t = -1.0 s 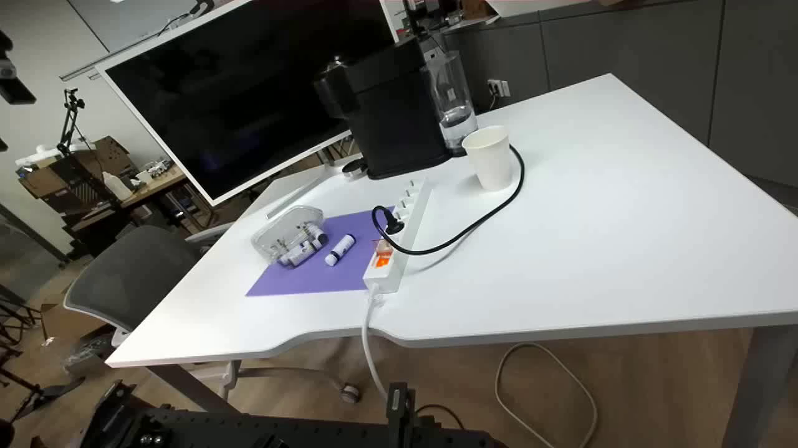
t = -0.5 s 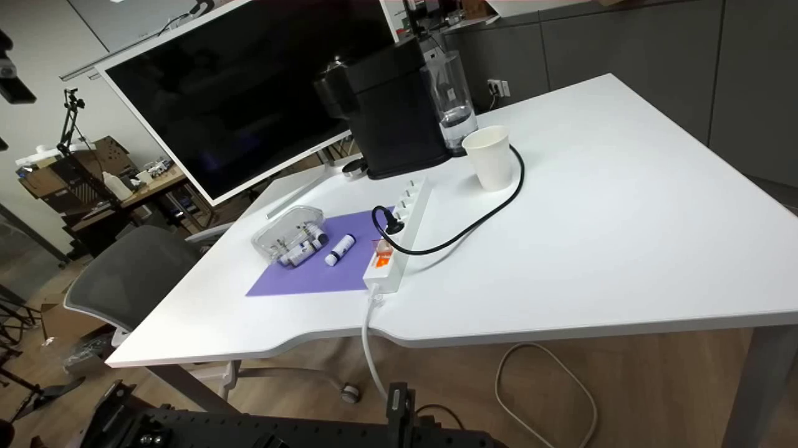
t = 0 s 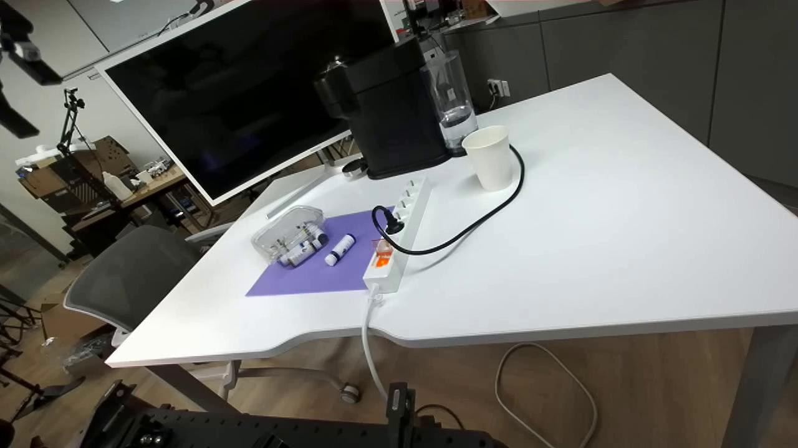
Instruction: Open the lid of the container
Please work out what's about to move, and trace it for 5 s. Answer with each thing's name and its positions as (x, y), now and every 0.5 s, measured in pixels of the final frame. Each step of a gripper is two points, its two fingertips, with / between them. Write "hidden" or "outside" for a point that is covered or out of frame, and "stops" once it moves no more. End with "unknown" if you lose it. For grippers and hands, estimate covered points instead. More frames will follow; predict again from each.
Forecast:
gripper: (54, 84)/(31, 132) (156, 56)/(142, 109) (211, 106)/(192, 149) (219, 115)/(199, 158) (255, 165)/(228, 203) (272, 201)/(244, 237) (273, 205)/(245, 242) (273, 210)/(250, 249) (282, 216)/(262, 255) (286, 222)/(265, 260) (290, 223)/(270, 261)

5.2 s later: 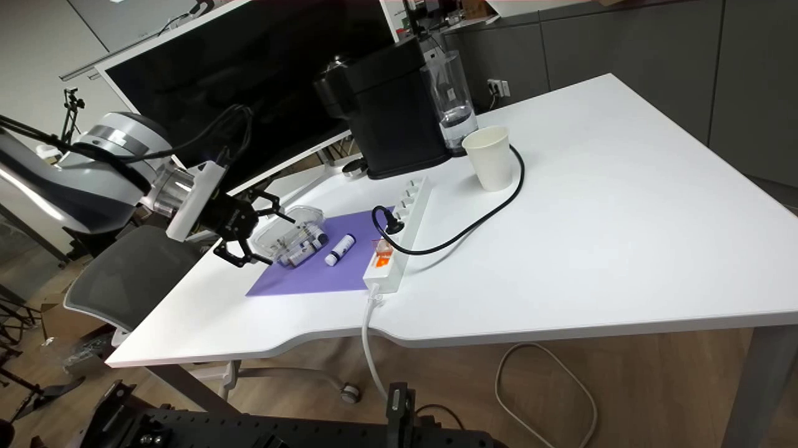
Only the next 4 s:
clear plastic container lid: (287, 227) (287, 226) (286, 221) (285, 214) (287, 203) (304, 195) (322, 197) (340, 199) (350, 200)
gripper: (293, 224)/(272, 261) (294, 221)/(274, 258) (293, 217)/(273, 254) (292, 198)/(276, 236) (285, 174)/(271, 211) (293, 140)/(279, 175) (300, 118)/(283, 149) (277, 128)/(253, 151) (240, 124)/(212, 148)

